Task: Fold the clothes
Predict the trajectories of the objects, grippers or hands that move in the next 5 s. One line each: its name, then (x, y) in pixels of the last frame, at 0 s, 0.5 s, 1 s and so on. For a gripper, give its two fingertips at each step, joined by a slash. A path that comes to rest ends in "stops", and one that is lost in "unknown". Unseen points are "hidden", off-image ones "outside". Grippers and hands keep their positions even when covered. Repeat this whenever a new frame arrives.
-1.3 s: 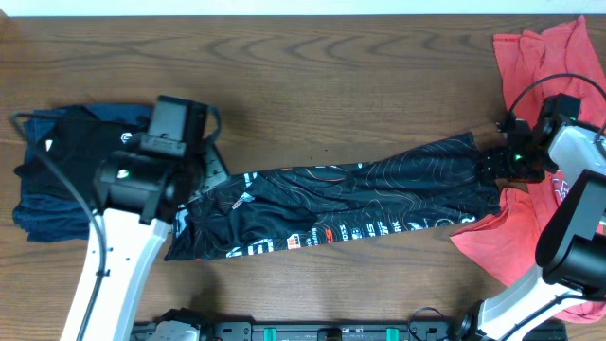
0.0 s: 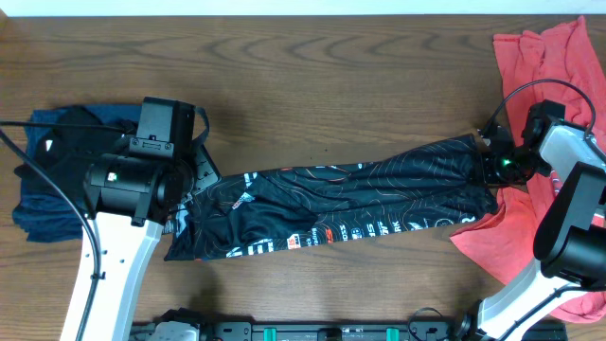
robot's right gripper: (471, 181)/(471, 181) (506, 150)/(506, 150) (467, 150)/(467, 150) (418, 160)/(418, 160) (386, 177)/(386, 176) (368, 183)/(378, 177) (370, 167)/(385, 161) (361, 152)/(380, 145) (366, 152)/(376, 149) (369, 155)/(369, 155) (331, 175)/(333, 174)

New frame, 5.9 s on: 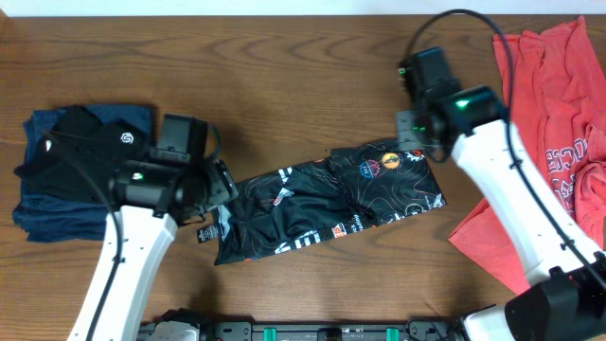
black printed jersey: (326, 200) (326, 200) (326, 200) (326, 200) (327, 200) (328, 199) (311, 195) (287, 188) (295, 186) (305, 188) (310, 189)
robot's left gripper: (188, 203)/(227, 186) (210, 220)/(245, 206) (204, 221)/(239, 207) (210, 218)/(244, 206) (214, 225)/(245, 212) (237, 223)/(257, 212) (231, 216)/(232, 215) (198, 167)/(199, 166) (241, 153)/(242, 153) (278, 153)/(279, 153) (303, 166)/(304, 166)
robot's right gripper: (411, 133)/(436, 130) (432, 137)/(457, 136) (433, 137)/(457, 137) (433, 138)/(457, 137) (433, 140)/(458, 139) (433, 140)/(458, 139) (433, 139)/(458, 139) (433, 140)/(458, 139) (415, 169)/(438, 168) (389, 195)/(410, 193) (380, 196)/(402, 192)

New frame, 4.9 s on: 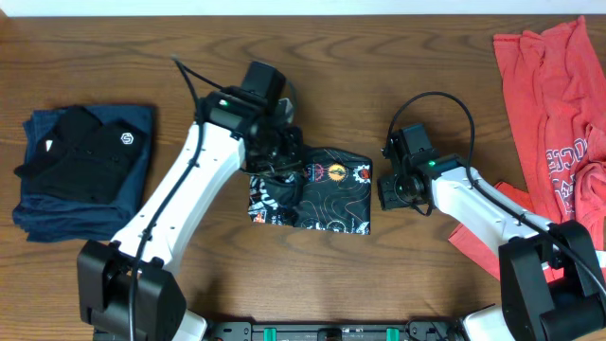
robot's left gripper: (297, 164)/(298, 164) (315, 174)/(316, 173) (333, 183)/(334, 183) (328, 179)/(350, 177) (257, 147)/(280, 141) (244, 162)/(266, 154) (243, 167)/(268, 158) (243, 168)/(268, 160) (250, 176)/(277, 169) stops
robot's right gripper: (380, 196)/(402, 193) (380, 196)/(402, 193) (380, 196)/(402, 193) (380, 197)/(402, 193) (374, 170)/(397, 164) (334, 179)/(354, 167) (369, 165)/(369, 165) (381, 166)/(401, 165) (364, 166)/(388, 161) (324, 205)/(345, 193) (340, 209)/(344, 207)

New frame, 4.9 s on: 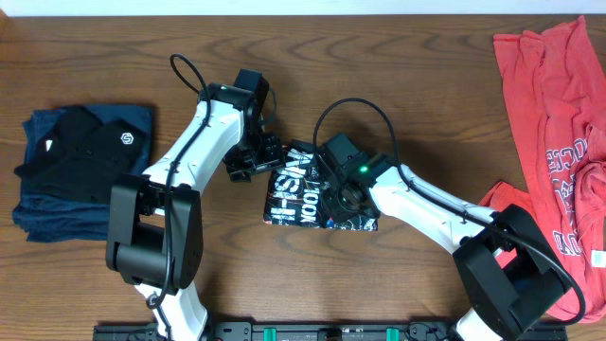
black printed jersey: (321, 188) (321, 188) (321, 188) (321, 188) (322, 188) (322, 188) (322, 188) (321, 189) (318, 198) stops
robot's left gripper: (251, 176)/(280, 170) (251, 177)/(279, 171) (250, 178)/(279, 172) (250, 178)/(279, 172) (250, 178)/(279, 172) (253, 170)/(281, 164) (263, 138)/(292, 134) (261, 169)/(290, 167) (240, 217)/(271, 215) (226, 164)/(269, 157) (274, 142)/(309, 145)
robot's right gripper: (336, 208)/(340, 205) (368, 205)/(368, 205) (332, 205)/(350, 199) (331, 210)/(331, 210) (364, 210)/(380, 207) (367, 208)/(374, 207) (351, 220)/(354, 219) (359, 216)/(363, 215) (363, 167)/(366, 166) (366, 160)/(386, 153) (382, 161)/(416, 150)

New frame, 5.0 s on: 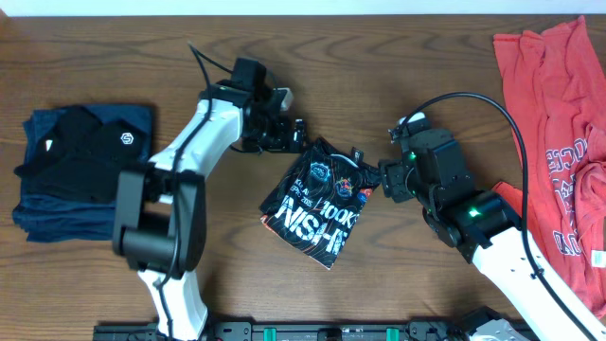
black printed jersey: (317, 202) (317, 202) (323, 207) (290, 177) (215, 125) (137, 117) (95, 134) (88, 139) (83, 137) (77, 136) (75, 135)
robot's left gripper: (274, 142)/(309, 145) (303, 151)/(331, 152) (329, 167)/(330, 167) (297, 144)/(298, 145) (192, 84)/(193, 84) (90, 77)/(91, 77) (27, 113)/(28, 112) (4, 121)/(10, 112) outside/(8, 106) (95, 80)/(139, 60) (199, 148)/(247, 149)
robot's right gripper: (382, 161)/(416, 150) (384, 166)/(419, 156) (387, 169)/(422, 160) (390, 169)/(424, 160) (391, 169)/(425, 160) (392, 168)/(426, 160) (393, 170)/(427, 161) (393, 170)/(427, 161) (386, 171)/(434, 159) (376, 139)/(425, 132) (429, 154)/(476, 162)

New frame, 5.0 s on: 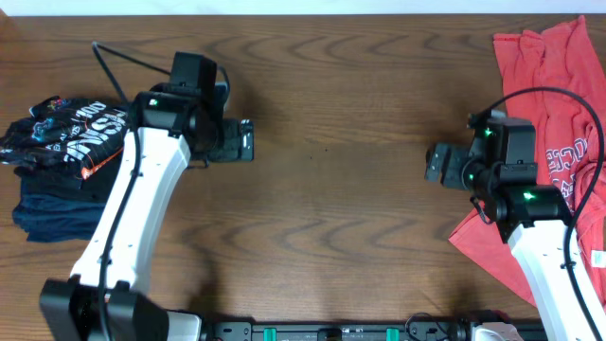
robot's left gripper: (199, 148)/(247, 149) (140, 175)/(201, 173) (127, 219)/(190, 215) (128, 222)/(190, 217) (128, 222)/(190, 217) (128, 222)/(190, 217) (128, 222)/(190, 217) (128, 222)/(190, 217) (129, 229)/(191, 224) (130, 240)/(185, 226) (154, 212)/(202, 202)
robot's right gripper: (429, 154)/(476, 162) (462, 174)/(519, 181) (469, 193)/(527, 203) (462, 229)/(518, 238) (463, 202)/(522, 203) (436, 187)/(492, 179) (428, 195)/(480, 186) stops

